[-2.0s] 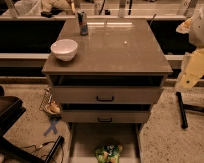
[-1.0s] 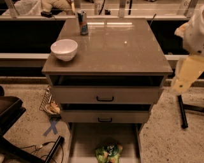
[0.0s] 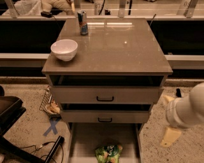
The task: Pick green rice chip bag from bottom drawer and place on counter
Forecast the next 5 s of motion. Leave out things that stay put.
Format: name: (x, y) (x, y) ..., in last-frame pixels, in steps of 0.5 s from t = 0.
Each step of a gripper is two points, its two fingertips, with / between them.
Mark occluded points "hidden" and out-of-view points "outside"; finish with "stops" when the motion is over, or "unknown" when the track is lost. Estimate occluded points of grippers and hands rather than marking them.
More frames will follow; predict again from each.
robot gripper: (163, 145)/(164, 96) (158, 143)/(159, 96) (153, 147)/(155, 102) (143, 152)/(148, 111) (132, 156)/(139, 119) (124, 159)/(133, 126) (124, 161)/(132, 128) (119, 162)/(125, 133) (114, 162)/(120, 135) (110, 162)/(116, 136) (106, 161)/(111, 136)

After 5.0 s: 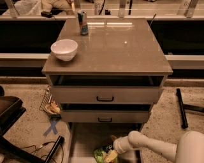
green rice chip bag: (107, 155) (107, 156) (106, 156) (106, 156) (106, 157) (105, 158) (105, 159) (111, 155) (122, 152) (131, 146) (137, 141)
robot gripper: (106, 161)/(111, 136) (105, 162)/(110, 137) (105, 162)/(110, 138) (103, 162)/(107, 143) (101, 161)/(105, 146) (101, 161)/(104, 147) (101, 162)/(104, 148) (108, 157)/(110, 145) (119, 153)/(121, 142) (128, 146)/(130, 136) (134, 142)/(136, 130)

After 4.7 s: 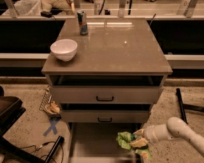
green rice chip bag: (134, 144) (139, 139) (140, 138) (142, 132) (147, 123) (152, 111) (157, 99) (159, 94) (161, 72) (159, 52) (151, 34)
robot gripper: (130, 144)/(133, 134) (135, 140)/(138, 129) (137, 138)/(139, 127) (139, 133)/(142, 121) (142, 123)/(147, 111) (147, 110)/(154, 98) (152, 98)/(160, 86) (153, 92)/(162, 81) (156, 70)/(165, 60) (153, 49)/(162, 40) (146, 31)/(155, 24)

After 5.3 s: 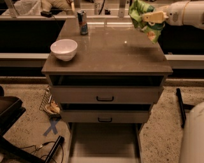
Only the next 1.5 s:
green rice chip bag: (147, 20) (143, 18) (140, 18) (140, 22)
robot gripper: (142, 17)/(151, 12) (138, 15)/(147, 10) (135, 15)/(143, 9) (135, 15)/(142, 8)

